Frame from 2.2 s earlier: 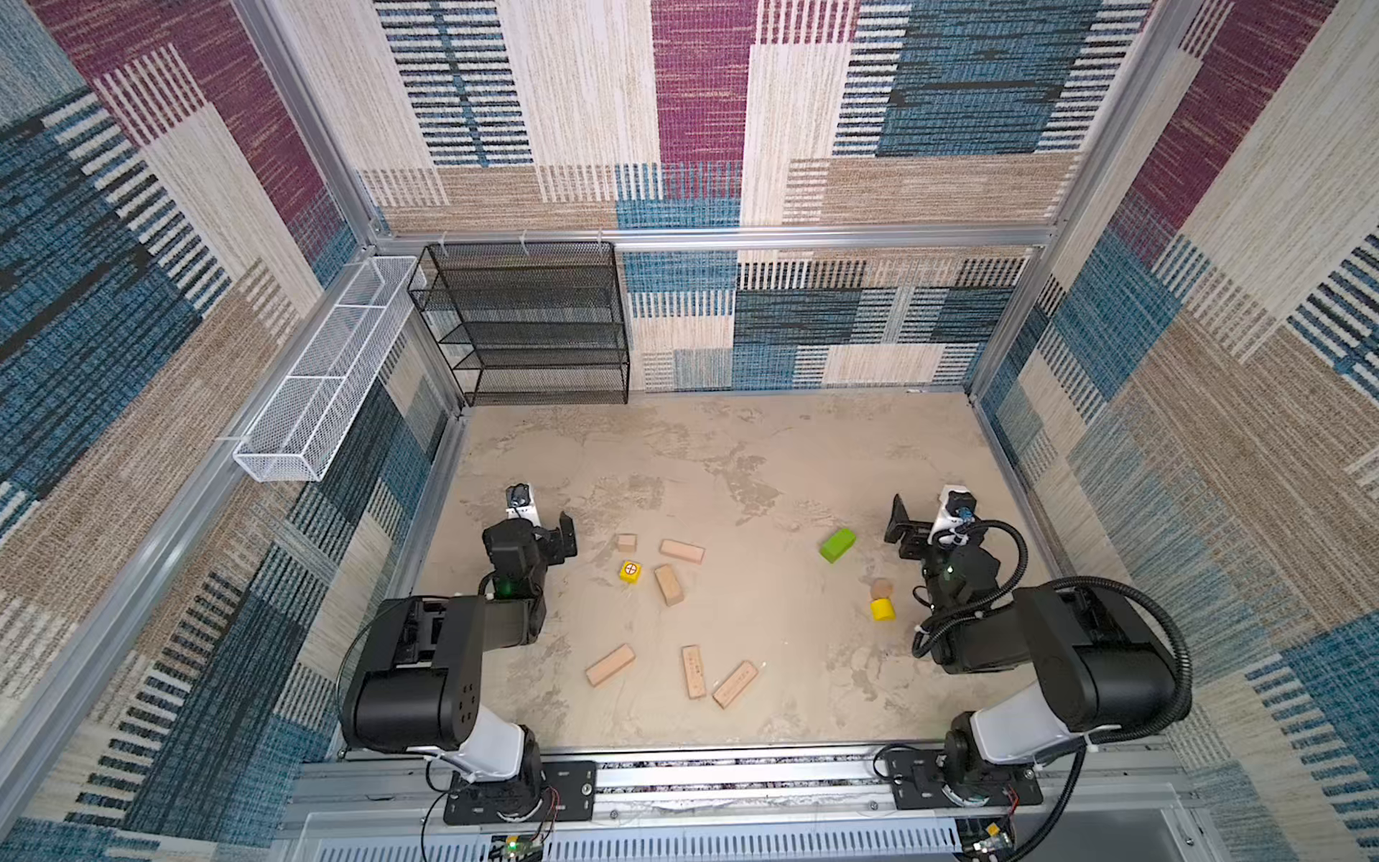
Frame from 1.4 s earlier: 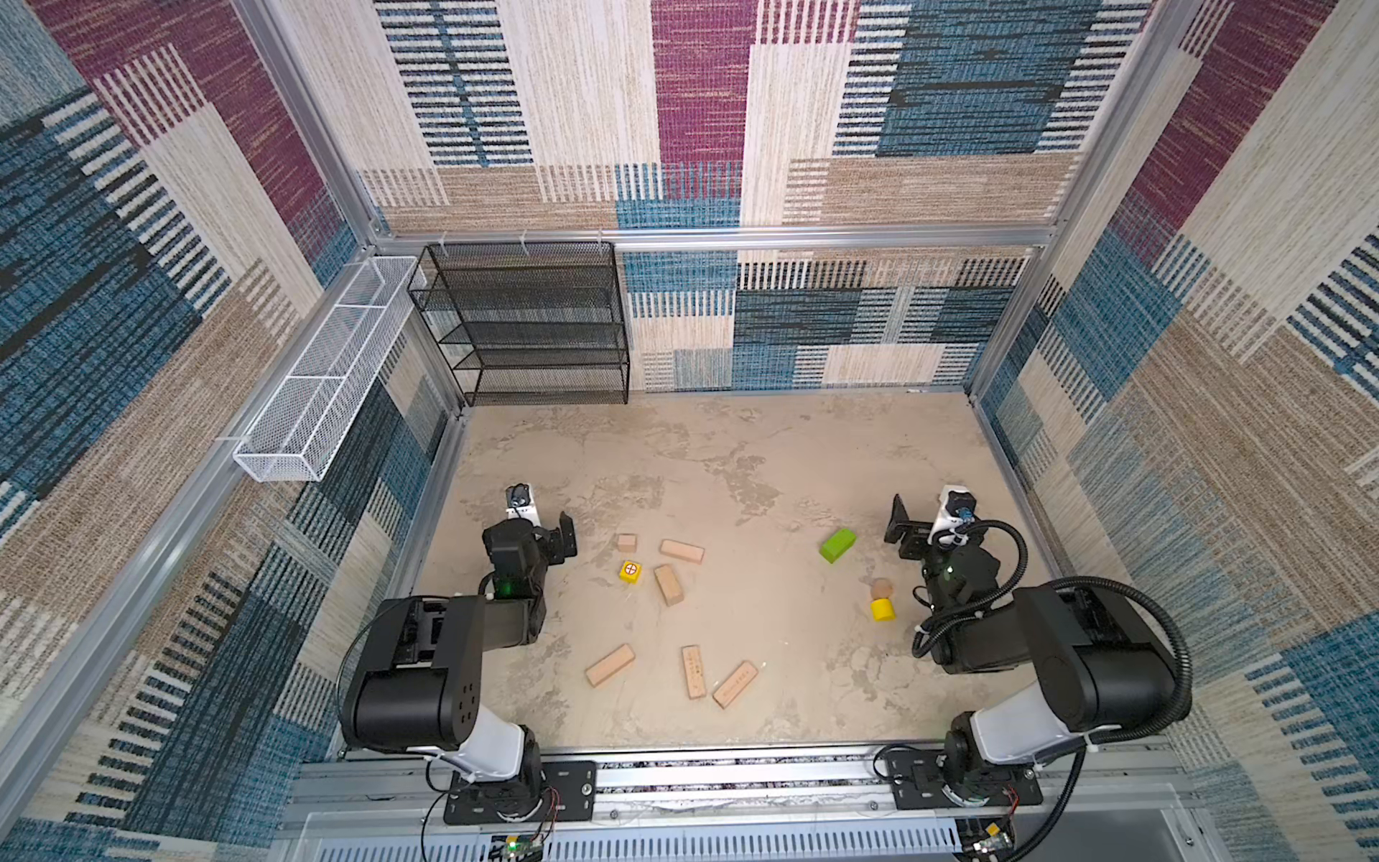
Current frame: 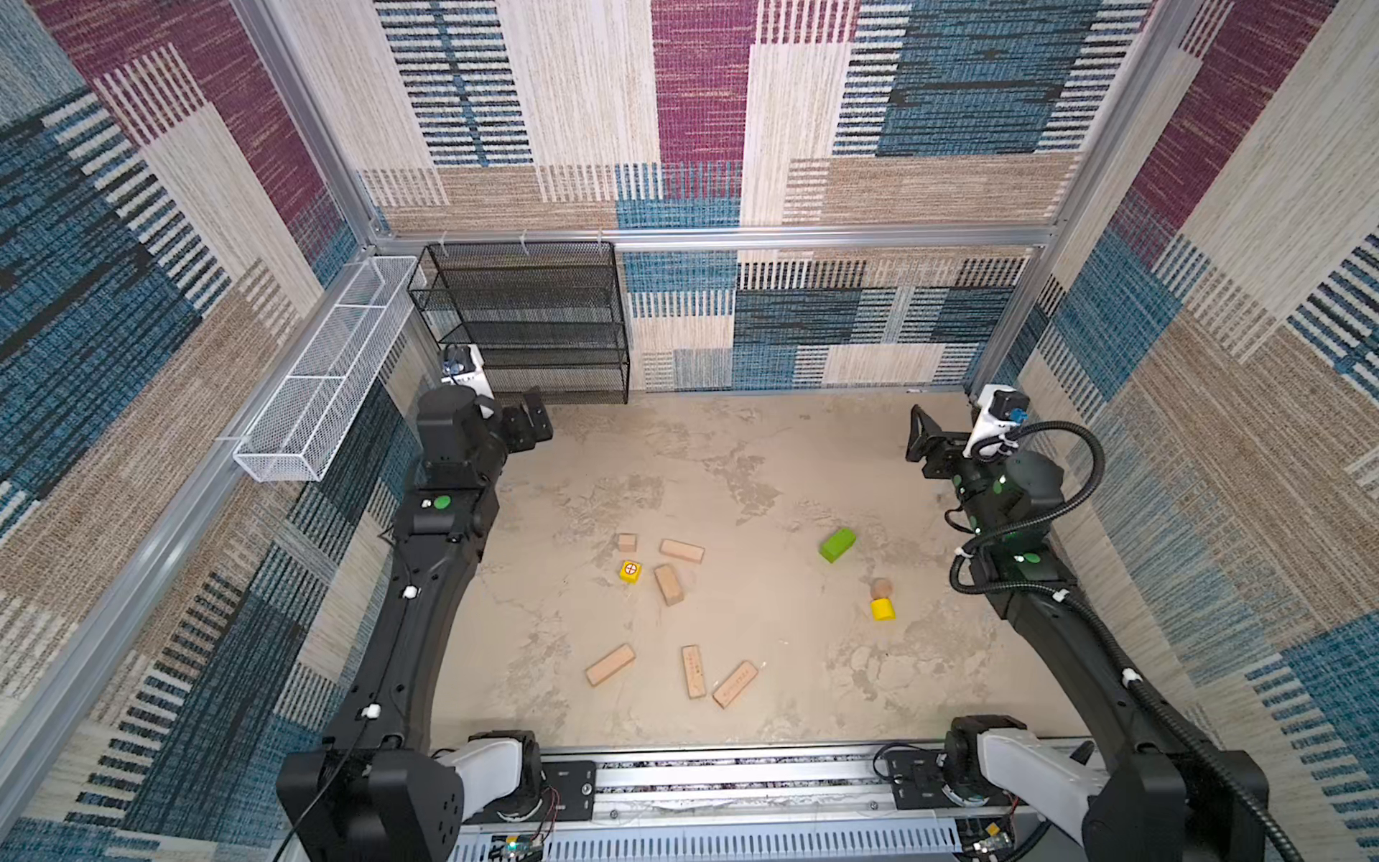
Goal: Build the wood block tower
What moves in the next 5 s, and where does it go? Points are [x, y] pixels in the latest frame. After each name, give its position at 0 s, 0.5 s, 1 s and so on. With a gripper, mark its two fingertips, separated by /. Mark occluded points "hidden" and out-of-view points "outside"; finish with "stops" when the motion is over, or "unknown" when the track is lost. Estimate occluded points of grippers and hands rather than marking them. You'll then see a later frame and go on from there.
green block: [838, 543] [838, 543] [838, 543] [838, 543] [838, 543] [838, 543] [838, 543] [835, 545] [825, 547] [808, 545] [783, 542]
robot's left gripper: [474, 404]/[539, 392] [532, 467]/[591, 456] [552, 470]/[607, 469] [629, 498]/[675, 528] [683, 531]/[719, 566] [680, 527]/[718, 562] [676, 524]/[715, 560] [675, 522]/[715, 560] stops
robot's right gripper: [914, 408]/[969, 410] [858, 467]/[896, 472] [870, 503]/[911, 511] [891, 484]/[939, 494] [863, 526]/[900, 533] [845, 527]/[880, 539] [831, 531]/[867, 544] [806, 531]/[840, 540] [803, 539]/[832, 545] [801, 537]/[819, 540] [771, 533]/[786, 533]

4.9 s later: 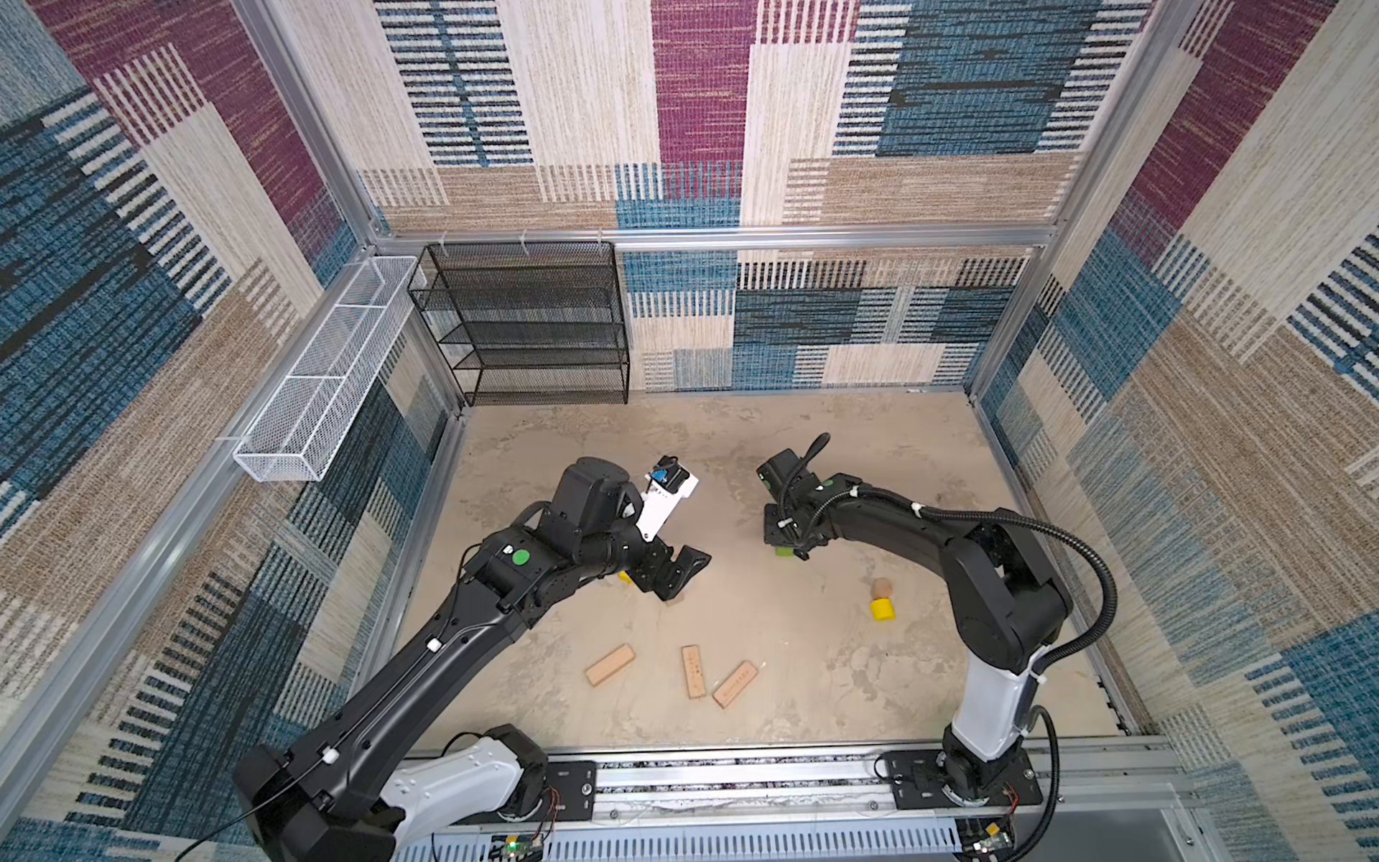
robot's left gripper: [666, 519]/[708, 560] [661, 522]/[703, 563] [659, 522]/[702, 565] [656, 521]/[699, 564] [655, 522]/[699, 564] [654, 521]/[698, 564] [650, 519]/[696, 561] [651, 520]/[696, 562] [652, 520]/[700, 561] [641, 527]/[697, 546] [627, 537]/[683, 558]
robot's right gripper: [777, 533]/[791, 533] [754, 537]/[768, 538] [748, 543]/[770, 543] [753, 550]/[772, 551] [752, 549]/[774, 550] [755, 550]/[772, 551] [755, 558]/[770, 558] [741, 560]/[782, 560] [738, 541]/[786, 542] [761, 536]/[816, 528] [756, 571]/[809, 556]

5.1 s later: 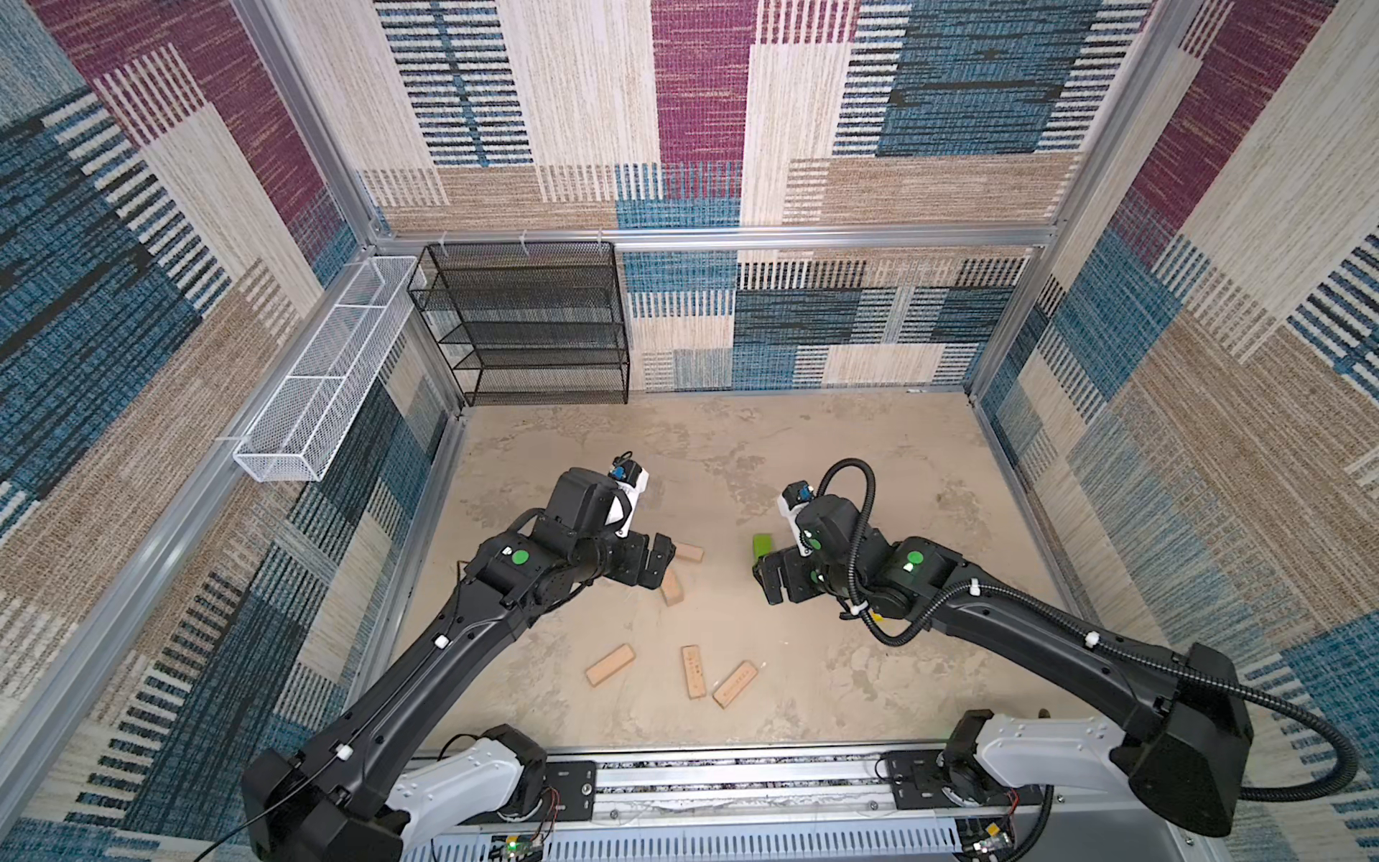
robot's left gripper: [617, 534]/[672, 551] [609, 528]/[654, 530] [621, 542]/[666, 552] [634, 590]/[677, 608] [647, 607]/[688, 633] [638, 607]/[682, 636] stops
robot's right gripper: [755, 572]/[807, 554] [764, 567]/[816, 548] [738, 597]/[787, 571] [732, 645]/[780, 613] [730, 679]/[775, 641] [716, 709]/[759, 667] [719, 707]/[763, 666] [718, 707]/[757, 670] [721, 706]/[754, 673] [724, 703]/[758, 671] [727, 680]/[764, 654]

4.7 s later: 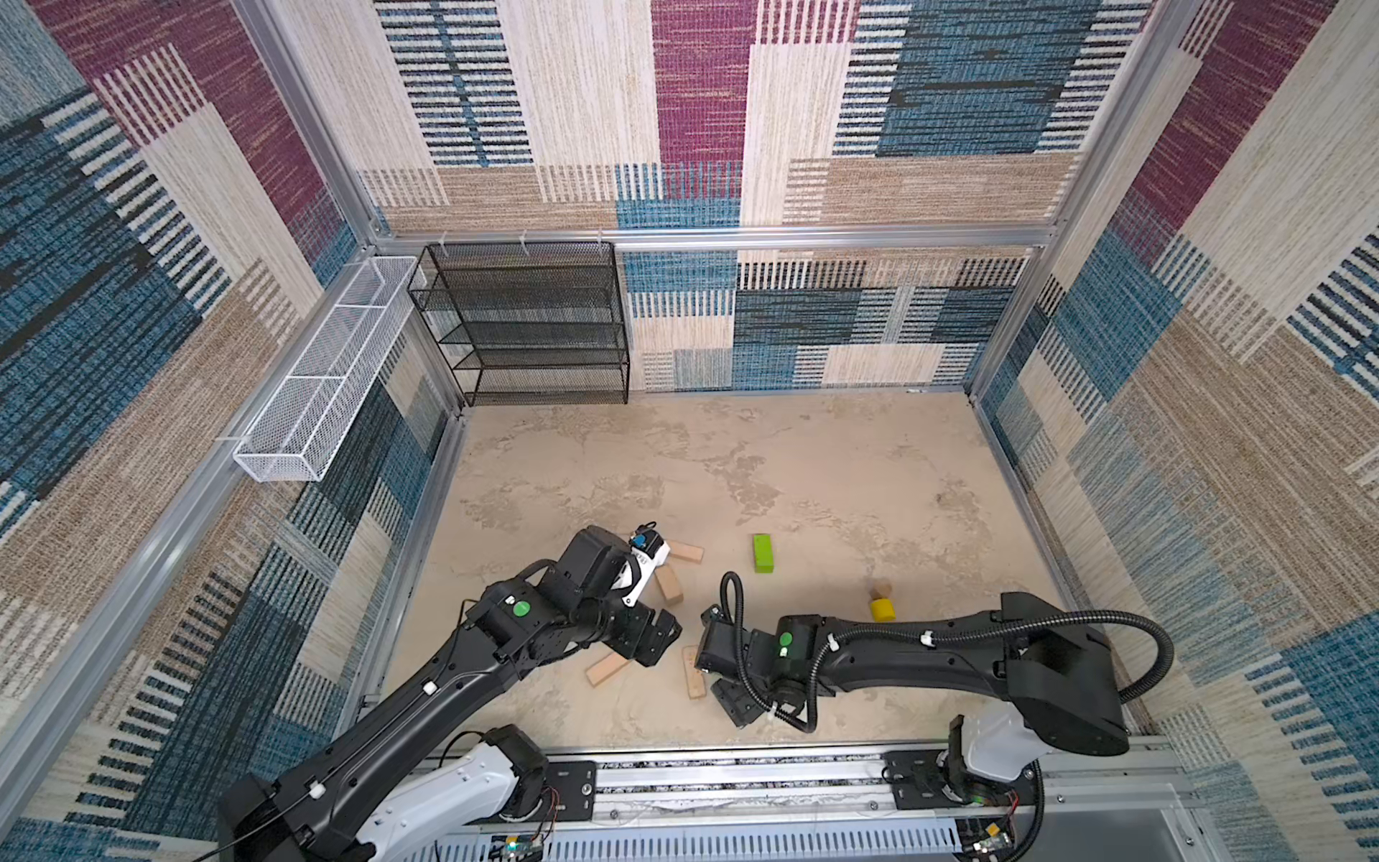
robot's left gripper: [632, 604]/[679, 633] [635, 602]/[685, 632] [659, 539]/[706, 576] [698, 473]/[745, 510] [699, 498]/[745, 523] [664, 498]/[714, 514] [659, 495]/[709, 508] [655, 493]/[704, 502] [651, 490]/[699, 497] stops
robot's right gripper: [729, 701]/[764, 671] [728, 658]/[767, 636] [734, 594]/[776, 581] [774, 544]/[819, 544] [764, 539]/[807, 537] [757, 542]/[800, 541] [748, 543]/[789, 542] [742, 546]/[783, 545] stops

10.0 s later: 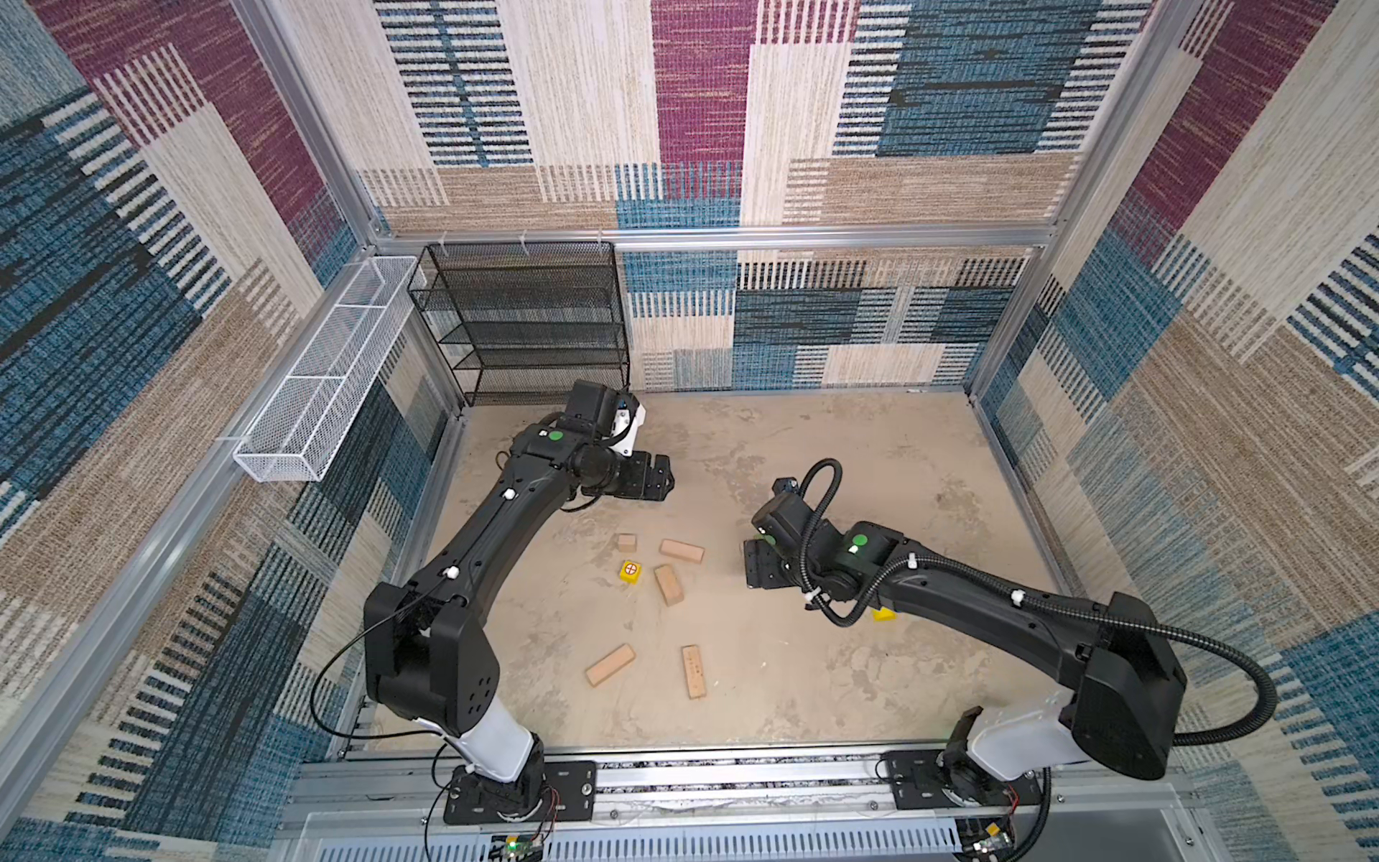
robot's left gripper: [623, 482]/[673, 485] [619, 521]/[670, 526] [620, 565]/[669, 579] [620, 582]/[667, 598] [616, 571]/[664, 585] [611, 564]/[657, 572] [610, 561]/[655, 568] [603, 560]/[649, 564] [599, 564]/[648, 565] [578, 564]/[630, 560] [576, 565]/[628, 560]
robot's right gripper: [747, 560]/[796, 555] [748, 553]/[794, 547] [738, 540]/[781, 530] [729, 548]/[770, 537] [716, 544]/[753, 538] [702, 552]/[734, 547] [671, 571]/[697, 567] [657, 576]/[686, 571] [653, 579]/[682, 575] stops

